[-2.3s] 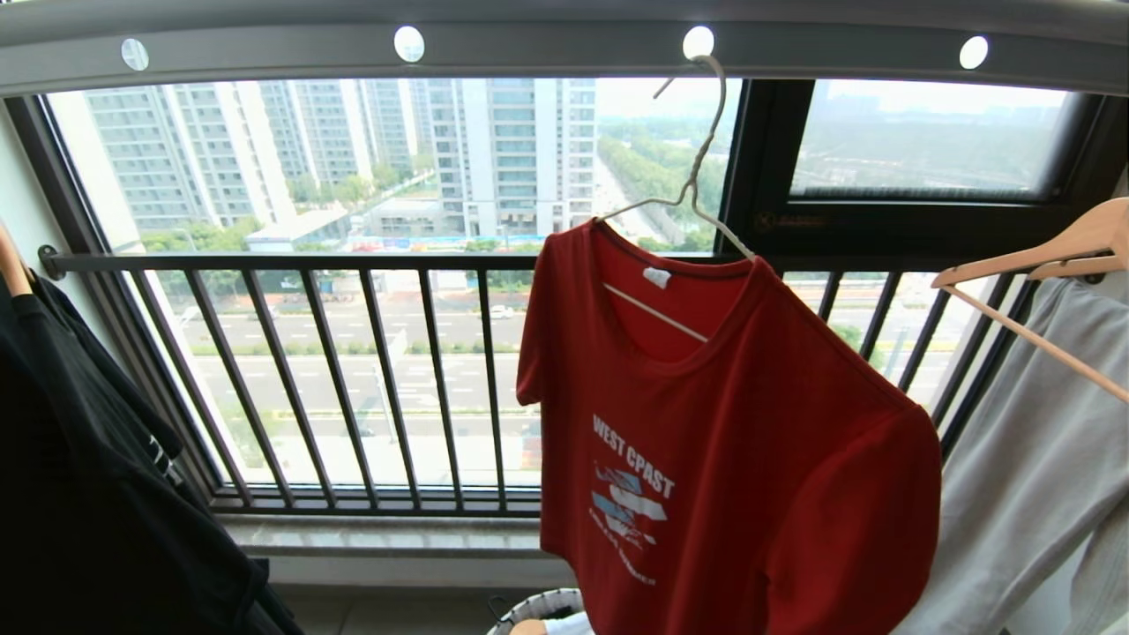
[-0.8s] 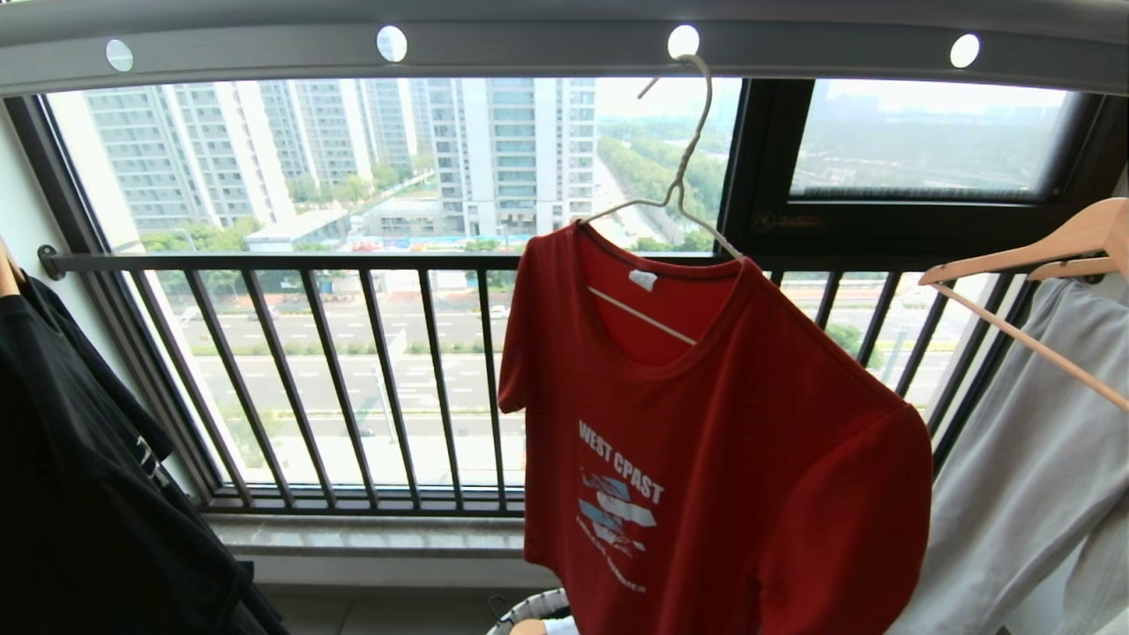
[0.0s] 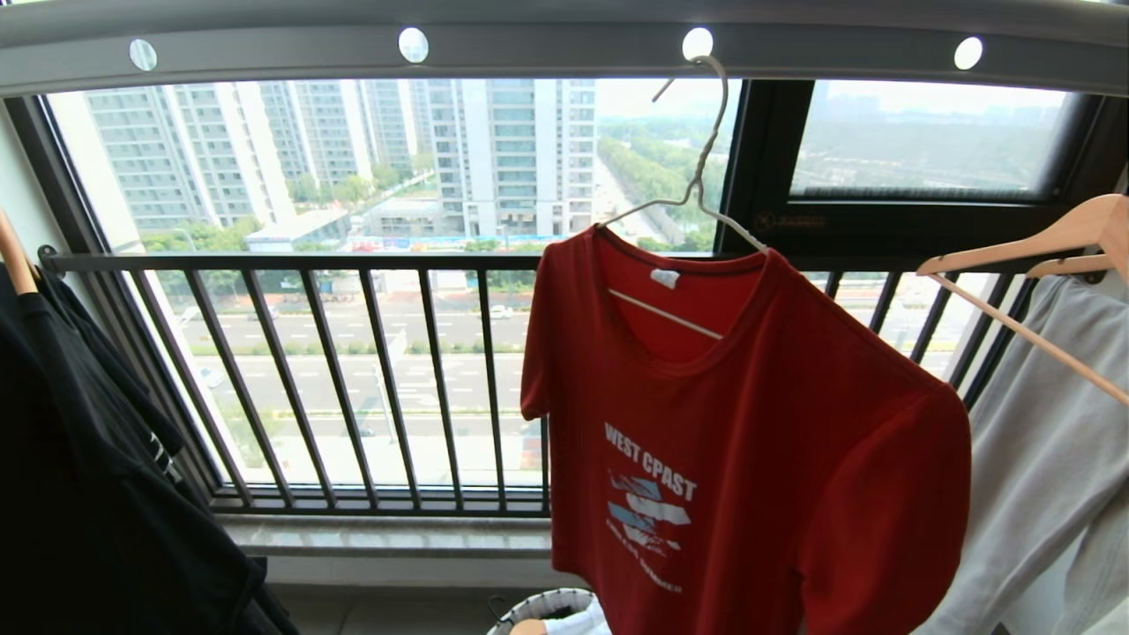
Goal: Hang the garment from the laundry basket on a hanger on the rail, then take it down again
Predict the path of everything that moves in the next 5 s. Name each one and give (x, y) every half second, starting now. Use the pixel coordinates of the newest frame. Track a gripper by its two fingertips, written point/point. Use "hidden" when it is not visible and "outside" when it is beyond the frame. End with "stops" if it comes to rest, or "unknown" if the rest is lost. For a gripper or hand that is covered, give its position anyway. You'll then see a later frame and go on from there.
red printed T-shirt: (744, 452) (741, 452) (722, 452) (723, 452) (728, 453) (724, 450) (742, 451) (734, 452) (721, 452) stops
white wire hanger: (720, 258) (717, 258) (704, 261) (704, 261) (707, 261) (704, 258) (718, 259) (712, 259) (702, 259) stops
robot's right gripper: outside outside outside (1107, 254)/(1108, 253) (883, 288)/(883, 287) (840, 241)/(841, 241) (738, 194)/(740, 193) (671, 198)/(673, 198) (627, 211)/(629, 210) (621, 193)/(623, 192) (628, 189)/(629, 189)

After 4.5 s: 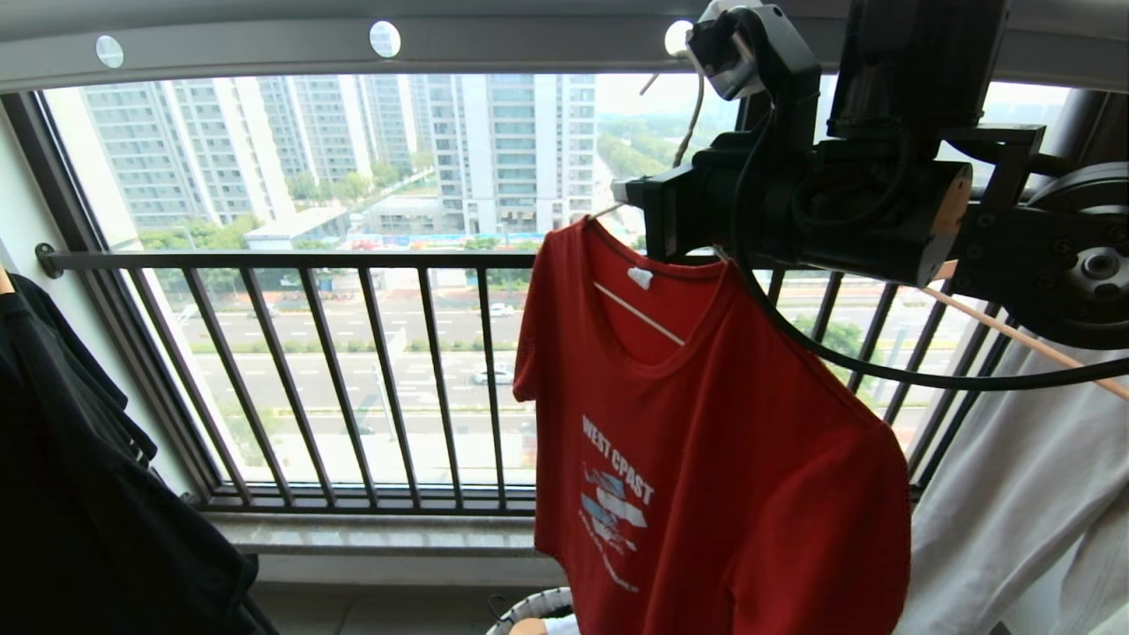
red printed T-shirt: (709, 452) (717, 451) (724, 450) (724, 447) (722, 445) (694, 434) (684, 437) (688, 438) (732, 435) (752, 446) (726, 456)
white wire hanger: (693, 259) (701, 259) (708, 259) (706, 255) (703, 251) (689, 252) (695, 252) (708, 252) (732, 252) (737, 255) (709, 260)
robot's right gripper: (621, 193)/(623, 193) (627, 189)/(629, 189) (629, 199)/(630, 198) (631, 211)/(633, 210) (633, 214)/(635, 213) (639, 210)/(640, 209) (638, 215)/(640, 214) (626, 217)/(647, 204) (606, 229)/(666, 194) (649, 250)/(725, 205) (704, 241)/(782, 194)

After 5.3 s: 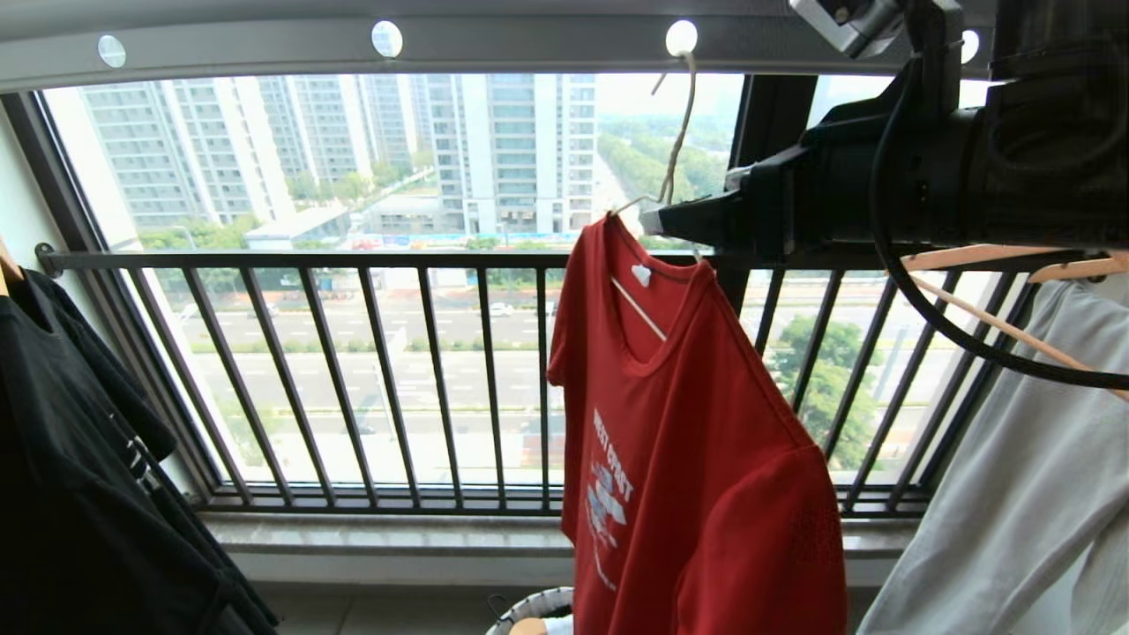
red printed T-shirt: (690, 459) (658, 462) (699, 444) (677, 438) (695, 431) (729, 441) (756, 455) (786, 471) (779, 515) (760, 555) (741, 566)
white wire hanger: (679, 261) (656, 264) (676, 255) (679, 253) (694, 237) (722, 236) (753, 238) (789, 253) (785, 327) (768, 389) (749, 408)
robot's right gripper: (649, 226)/(732, 187) (599, 224)/(681, 191) (622, 221)/(644, 212) (634, 216)/(644, 212) (651, 201)/(662, 197) (674, 194)/(686, 189) (698, 196)/(710, 189) (729, 165)/(742, 157) (716, 278)/(728, 268) (723, 316)/(727, 312) (697, 326)/(701, 323)

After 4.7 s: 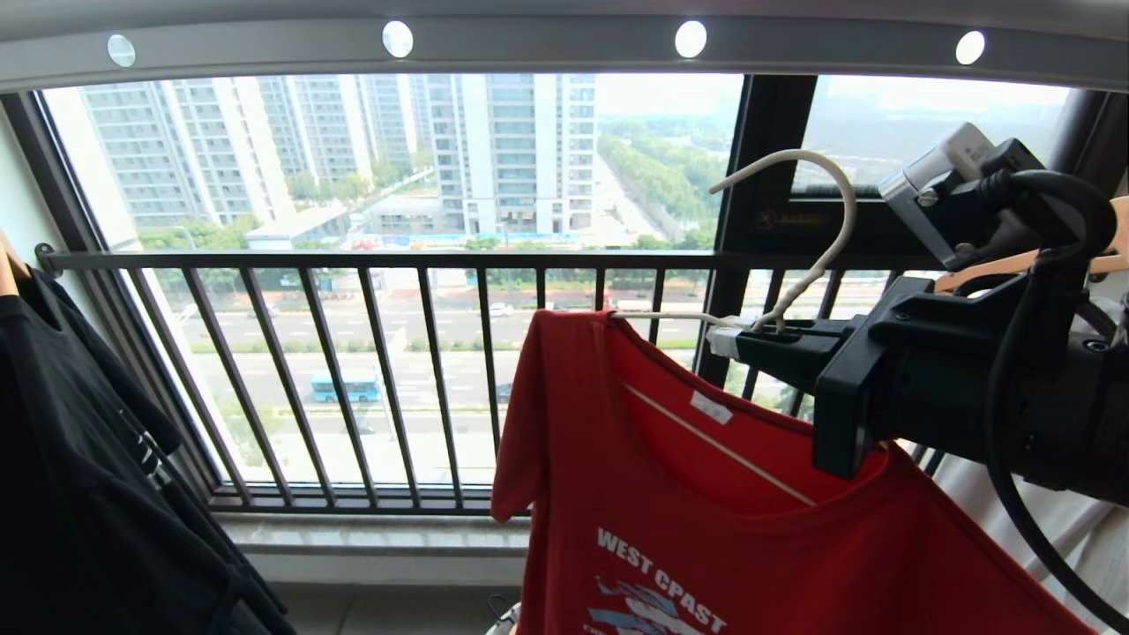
red printed T-shirt: (755, 568) (729, 564) (703, 560) (678, 557) (656, 574) (636, 586) (626, 593) (624, 594) (616, 589) (606, 581) (596, 570)
white wire hanger: (762, 406) (737, 409) (712, 413) (686, 418) (656, 447) (635, 465) (624, 475) (623, 476) (616, 475) (608, 473) (604, 473)
robot's left gripper: outside outside outside (267, 501)/(269, 504) (440, 444)/(453, 452) (456, 420)/(519, 440) (441, 400)/(523, 422) (427, 388)/(515, 413) (446, 391)/(489, 403) (442, 386)/(446, 387) (410, 372)/(413, 372)
robot's right gripper: (720, 337)/(724, 333) (684, 337)/(689, 334) (668, 355)/(672, 352) (641, 354)/(645, 351) (610, 385)/(614, 382) (591, 405)/(595, 401) (583, 415)/(587, 411) (584, 413)/(588, 409) (581, 416)/(585, 412) (583, 424)/(587, 421) (586, 429)/(590, 425)

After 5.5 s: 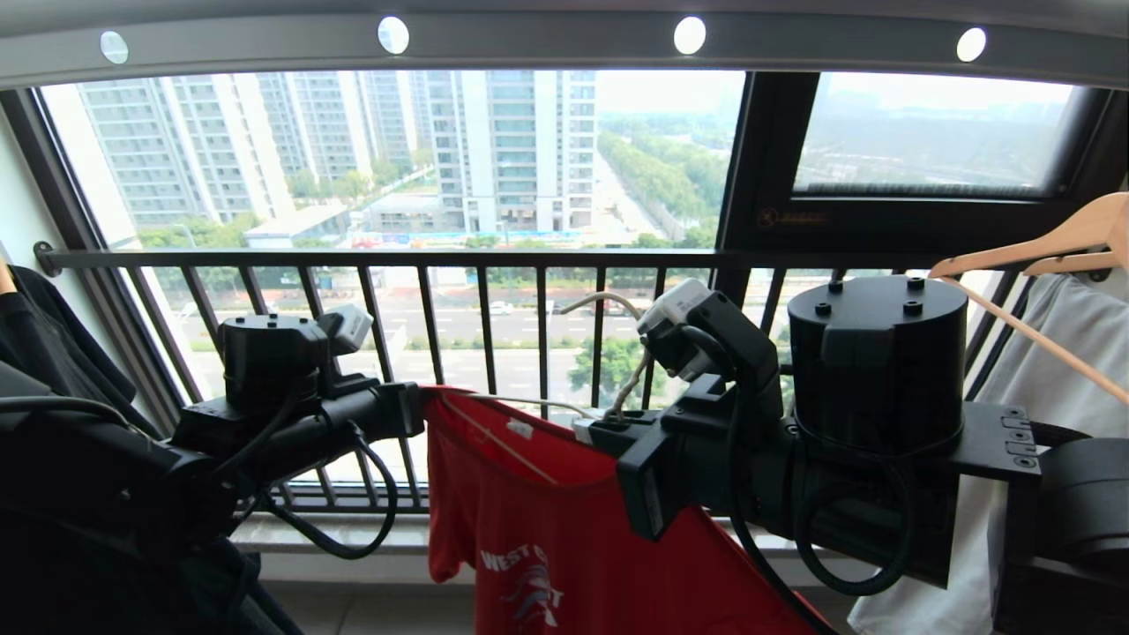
red printed T-shirt: (603, 575) (598, 575) (579, 582) (529, 595) (506, 590) (513, 581) (514, 582) (512, 595) (520, 608) (533, 628) (533, 631)
white wire hanger: (607, 474) (602, 448) (582, 409) (566, 399) (594, 391) (628, 381) (642, 374) (646, 372) (645, 375) (644, 380) (645, 389)
robot's left gripper: (429, 388)/(432, 388) (435, 390)/(437, 390) (457, 409)/(460, 410) (491, 456)/(493, 457) (506, 484)/(509, 486) (495, 457)/(498, 459) (507, 466)/(509, 467) (509, 502)/(516, 509) (492, 501)/(526, 533) (486, 502)/(527, 546) (464, 530)/(493, 560)
robot's right gripper: (585, 427)/(589, 424) (579, 403)/(583, 400) (555, 348)/(560, 346) (538, 330)/(543, 328) (559, 325)/(563, 323) (600, 311)/(604, 310) (619, 301)/(623, 299) (620, 300)/(624, 298) (618, 304)/(622, 303) (616, 309)/(621, 307) (615, 324)/(619, 323)

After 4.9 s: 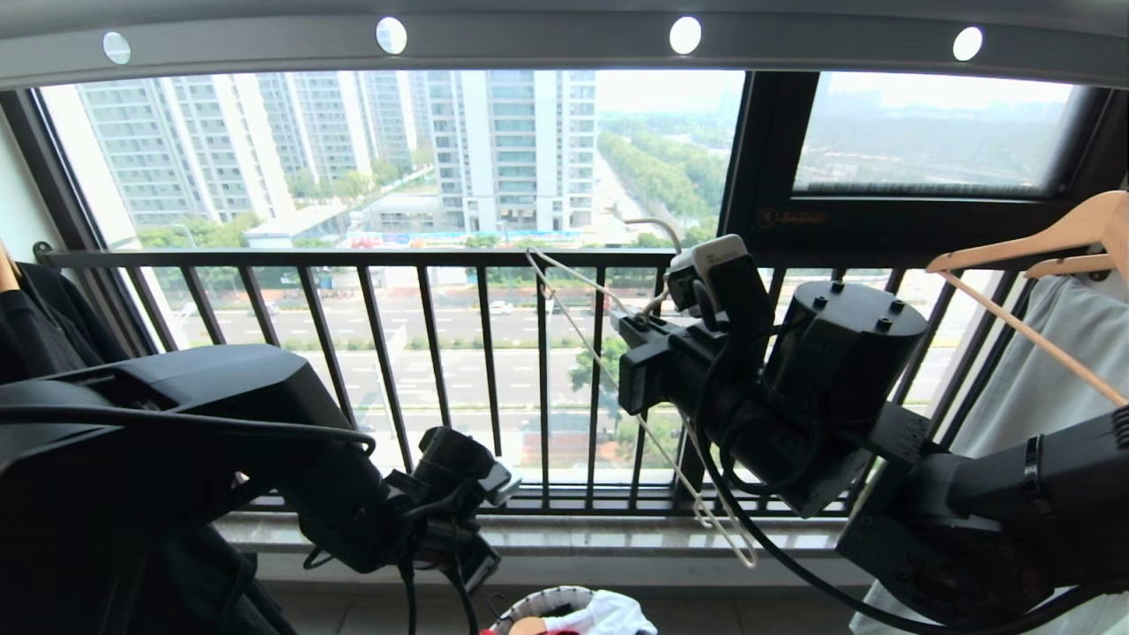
white wire hanger: (642, 390) (666, 376) (706, 273) (735, 223) (737, 226) (724, 234) (720, 239) (722, 244) (696, 254) (687, 259) (741, 247)
robot's left gripper: (467, 527)/(499, 561) (461, 470)/(463, 471) (445, 431)/(448, 433) (438, 414)/(441, 415) (431, 400)/(434, 402) (428, 394)/(431, 396) (431, 394)/(434, 396) (430, 393)/(433, 395) (438, 400)/(441, 402) (434, 405)/(437, 407) (362, 504)/(365, 507)
robot's right gripper: (615, 319)/(620, 317) (634, 309)/(638, 306) (666, 208)/(671, 206) (709, 149)/(714, 147) (698, 170)/(702, 168) (680, 180)/(685, 178) (670, 181)/(674, 179) (663, 207)/(668, 204) (646, 213)/(657, 206) (626, 241)/(690, 195) (759, 337)/(851, 252)

